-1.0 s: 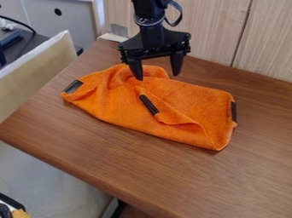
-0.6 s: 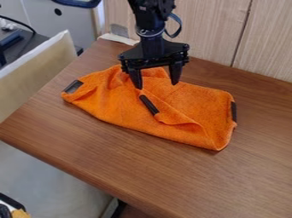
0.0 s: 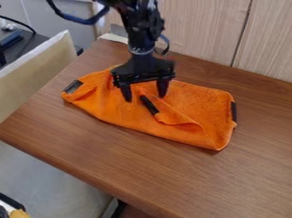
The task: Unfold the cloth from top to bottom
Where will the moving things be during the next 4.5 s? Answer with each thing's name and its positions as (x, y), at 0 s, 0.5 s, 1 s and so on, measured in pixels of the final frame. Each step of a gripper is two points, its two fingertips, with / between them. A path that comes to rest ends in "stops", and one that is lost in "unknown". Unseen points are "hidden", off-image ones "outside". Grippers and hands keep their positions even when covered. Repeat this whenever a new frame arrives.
orange cloth: (156, 106) (156, 106) (156, 106) (157, 107) (157, 107) (155, 110) (152, 114) (153, 116) (154, 119) (155, 121)
black robot gripper: (129, 102)/(162, 97) (129, 106)/(156, 103) (137, 104)/(147, 103) (140, 96)/(144, 95) (139, 83)/(144, 82) (118, 111)/(124, 110) (97, 147)/(103, 146) (93, 146)/(111, 142) (90, 145)/(118, 139) (88, 145)/(125, 137)

